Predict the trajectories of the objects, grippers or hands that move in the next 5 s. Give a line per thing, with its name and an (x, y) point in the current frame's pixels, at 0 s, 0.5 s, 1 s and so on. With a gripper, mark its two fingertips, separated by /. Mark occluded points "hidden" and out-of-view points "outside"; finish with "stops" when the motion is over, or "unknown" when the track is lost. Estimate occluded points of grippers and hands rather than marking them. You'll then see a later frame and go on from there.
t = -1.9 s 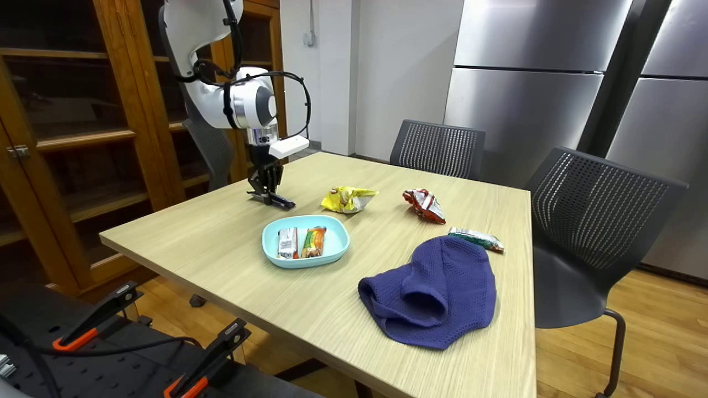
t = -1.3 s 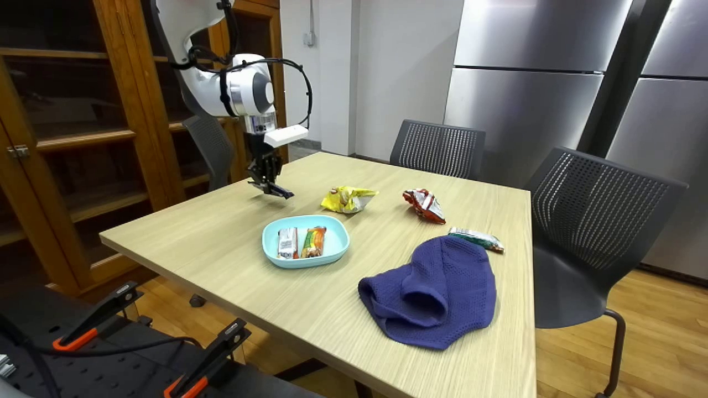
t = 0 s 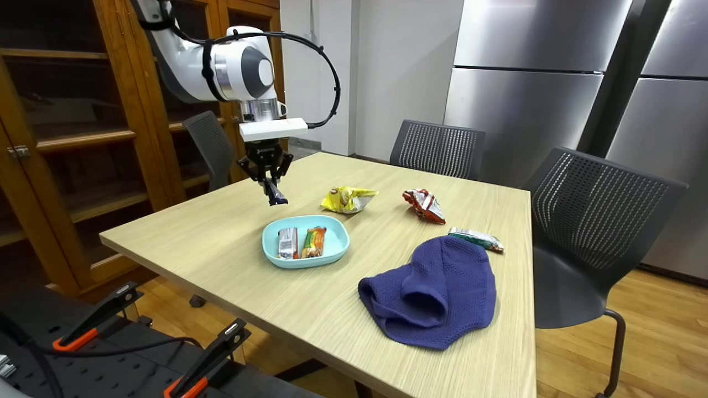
dark wrapped snack bar: (273, 192) (297, 208) (317, 220) (327, 227) (329, 233) stops
gripper: (275, 193)/(268, 194) (296, 208)/(289, 210) (318, 217)/(311, 220) (325, 220)/(318, 222) (329, 221)/(319, 224) (341, 214)/(310, 224) (343, 209)/(307, 221) (362, 205)/(325, 215) (394, 205)/(353, 214) (395, 204)/(355, 214) (392, 199)/(352, 199)

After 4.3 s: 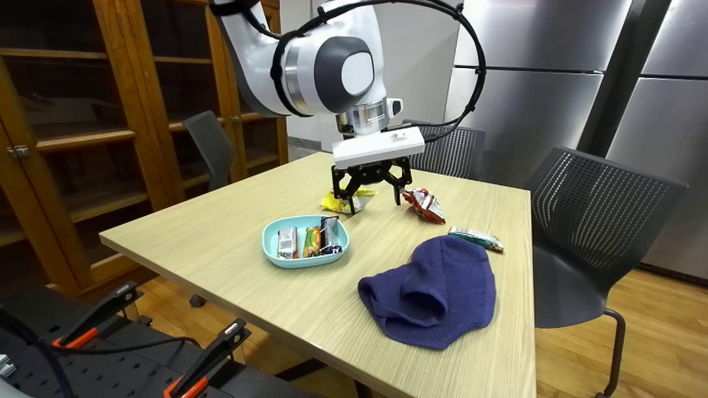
gripper: (395, 204)/(355, 214) (393, 205)/(352, 211) (403, 191)/(365, 187) (439, 194)/(405, 182) (459, 208)/(433, 192) (461, 209)/(435, 192) (466, 212)/(443, 194) (474, 221)/(458, 200) (477, 231)/(466, 211) (481, 238)/(471, 217) (481, 243)/(472, 222)

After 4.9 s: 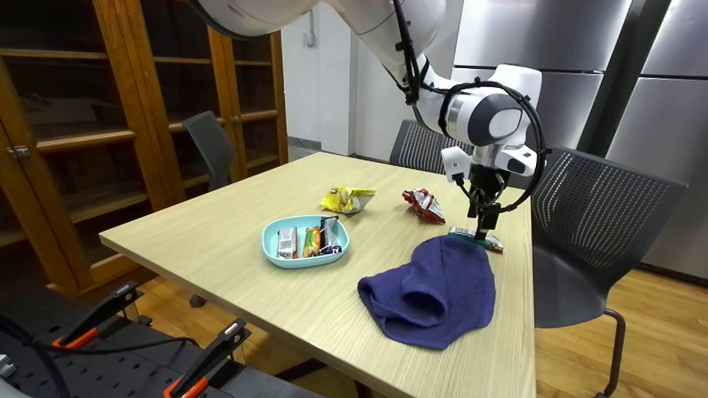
green and white snack bar: (476, 239) (476, 239) (476, 239) (476, 239) (476, 239) (477, 236) (483, 219) (479, 206) (456, 200) (424, 196) (401, 200)
gripper: (481, 242)/(472, 221) (479, 249)/(469, 229) (486, 246)/(476, 226) (487, 254)/(476, 234) (486, 252)/(479, 239) (485, 249)/(481, 240) (496, 226)/(490, 218) (495, 215)/(487, 206) (473, 208)/(464, 200) (439, 203)/(428, 196) (418, 203)/(404, 199)

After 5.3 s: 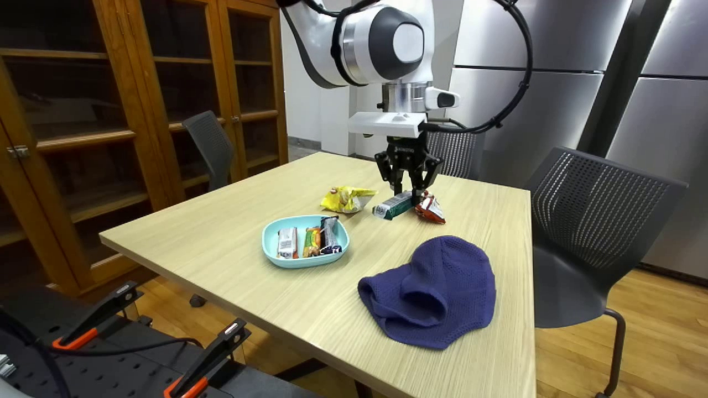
green and white snack bar: (395, 205) (381, 216) (352, 217) (323, 226) (299, 230) (288, 228) (288, 226) (294, 230) stops
gripper: (416, 206)/(400, 203) (399, 213)/(382, 213) (365, 215)/(348, 215) (336, 223)/(318, 224) (311, 225)/(293, 227) (297, 223)/(280, 225) (297, 221)/(280, 223) (301, 220)/(285, 222) (313, 215)/(280, 220) (325, 213)/(287, 218) (353, 208)/(312, 208)

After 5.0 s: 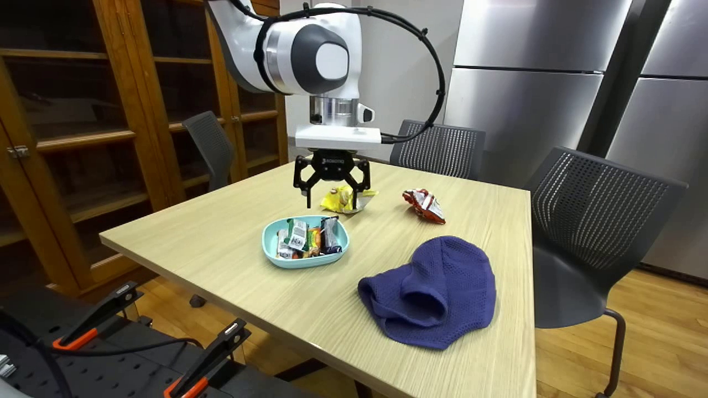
gripper: (353, 208)/(312, 208) (388, 216)/(343, 212) (407, 241)/(363, 227) (419, 263)/(378, 242) (428, 274)/(386, 251) (422, 278)/(386, 250) (422, 278)/(386, 250) (420, 289)/(385, 259) (420, 296)/(391, 261) (425, 306)/(398, 269) (426, 308)/(400, 272)

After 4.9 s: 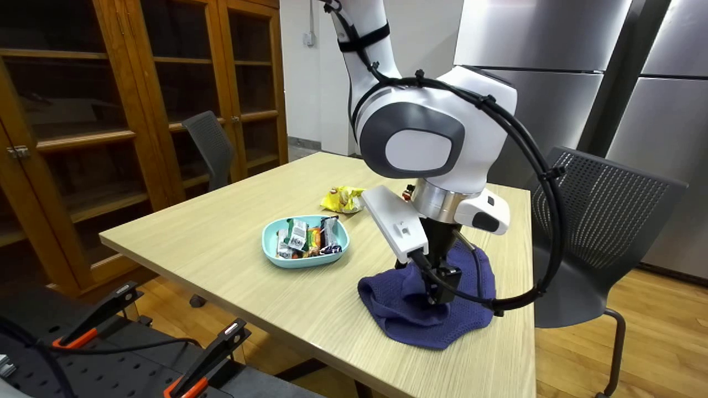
dark blue towel: (434, 293) (434, 293) (434, 293) (433, 293) (431, 291) (424, 287) (416, 283) (404, 279) (386, 272) (371, 265) (357, 258)
gripper: (426, 309)/(400, 272) (422, 305)/(402, 278) (414, 296)/(410, 291) (414, 293)/(413, 292) (405, 261)/(404, 260) (377, 233)/(376, 233) (353, 217)/(352, 216) (333, 206)/(332, 205) (315, 199)/(314, 198) (299, 192)/(298, 191) (284, 187)/(283, 187)

